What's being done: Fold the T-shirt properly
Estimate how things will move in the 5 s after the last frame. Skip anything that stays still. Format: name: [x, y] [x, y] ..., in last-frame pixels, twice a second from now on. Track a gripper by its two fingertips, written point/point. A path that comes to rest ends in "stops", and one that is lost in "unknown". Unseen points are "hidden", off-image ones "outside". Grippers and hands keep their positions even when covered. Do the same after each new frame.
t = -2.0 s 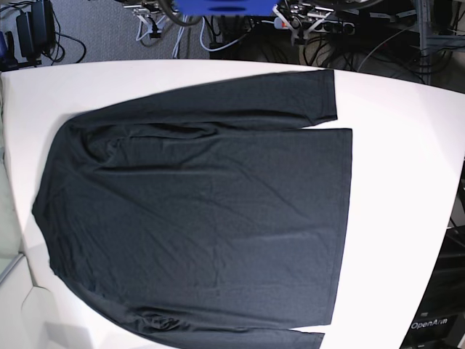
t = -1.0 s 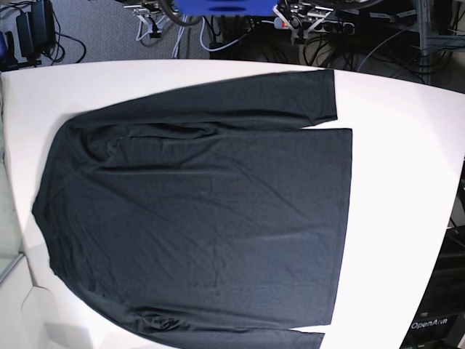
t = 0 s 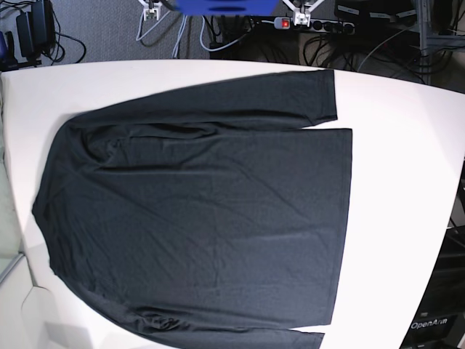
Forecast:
robot's left gripper: [291, 5]/[291, 5] [292, 1]/[292, 1] outside outside outside [327, 3]/[327, 3] [333, 34]/[333, 34] [334, 37]/[334, 37] [337, 44]/[337, 44] [352, 60]/[343, 60] [352, 68]/[329, 69]
robot's right gripper: outside outside outside outside outside outside outside [116, 22]/[116, 22] [111, 59]/[110, 59] [120, 72]/[107, 73] [120, 75]/[107, 76]

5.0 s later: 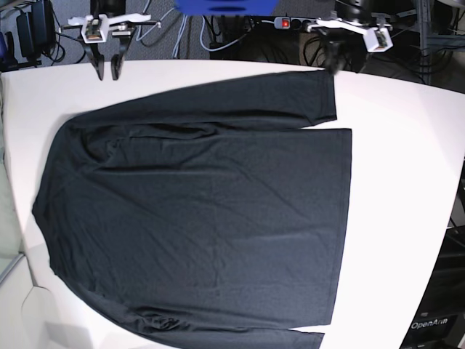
robot's left gripper: [352, 68]/[329, 69] [347, 76]/[324, 78] [339, 81]/[318, 84] [319, 74]/[299, 76] [310, 73]/[304, 73] [314, 75]/[313, 75] [316, 82]/[315, 82] stops
robot's right gripper: [120, 75]/[107, 76] [120, 75]/[107, 76] [119, 75]/[106, 76] [119, 78]/[106, 79] [119, 78]/[106, 79] [120, 76]/[108, 76] [117, 94]/[105, 95] [119, 118]/[95, 117] [99, 123]/[78, 116] [99, 119]/[79, 112] [93, 121]/[85, 118]

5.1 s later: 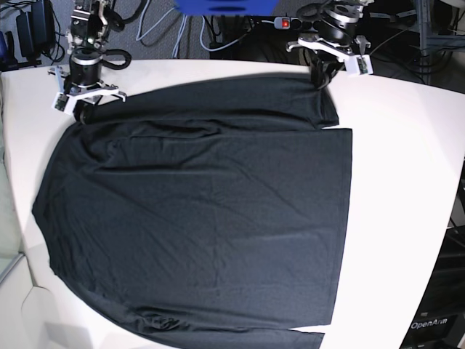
robot's left gripper: [316, 82]/[315, 82] [316, 90]/[315, 90] [322, 98]/[321, 98] [338, 115]/[337, 115] stops
robot's right gripper: [90, 121]/[85, 119] [82, 131]/[81, 131] [82, 135]/[81, 134] [89, 151]/[88, 150] [103, 144]/[98, 143] [106, 150]/[92, 147] [106, 163]/[92, 160] [110, 159]/[90, 154] [111, 161]/[91, 156] [105, 160]/[96, 157] [101, 159]/[100, 159]

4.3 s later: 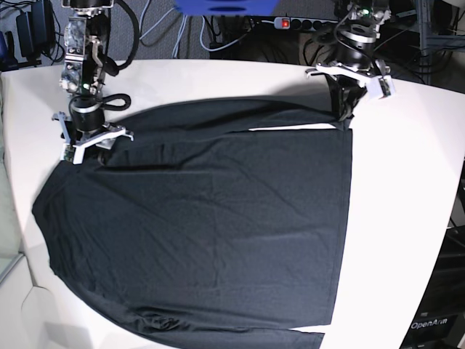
robot's left gripper: [337, 114]/[336, 114] [337, 114]/[336, 114] [337, 113]/[336, 113] [337, 113]/[336, 113] [331, 112]/[329, 112] [328, 111]/[327, 111] stops
robot's right gripper: [109, 161]/[92, 156] [101, 159]/[100, 158] [95, 171]/[94, 170] [96, 156]/[94, 155] [104, 144]/[92, 141] [114, 141]/[98, 138] [112, 146]/[97, 144] [133, 144]/[117, 144] [133, 150]/[116, 150] [137, 141]/[121, 142] [138, 142]/[121, 143]

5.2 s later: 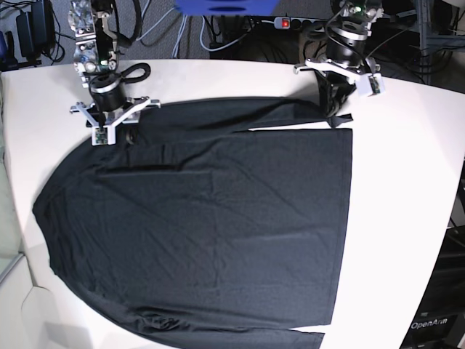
robot's left gripper: [325, 110]/[324, 110] [325, 110]/[324, 110] [325, 110]/[324, 110] [325, 111]/[324, 111] [325, 111]/[324, 111] [325, 109]/[324, 109] [325, 108]/[324, 108] [325, 103]/[324, 103] [324, 94]/[323, 94] stops
robot's right gripper: [137, 139]/[121, 140] [134, 140]/[124, 141] [130, 146]/[126, 146] [129, 157]/[125, 157] [119, 145]/[115, 145] [122, 137]/[118, 137] [115, 136]/[111, 136] [116, 132]/[109, 131] [116, 132]/[109, 131] [114, 130]/[89, 124] [107, 126]/[80, 120]

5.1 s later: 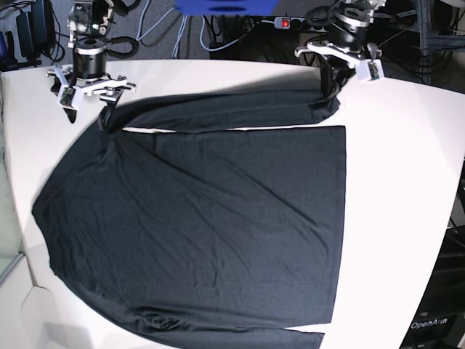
robot's right gripper: [107, 126]/[80, 120] [120, 126]/[93, 121] [125, 133]/[99, 127] [124, 138]/[97, 132] [129, 140]/[102, 135] [122, 138]/[109, 135] [116, 136]/[114, 136] [112, 143]/[111, 143] [112, 143]/[109, 142] [124, 137]/[106, 133] [128, 135]/[110, 131]

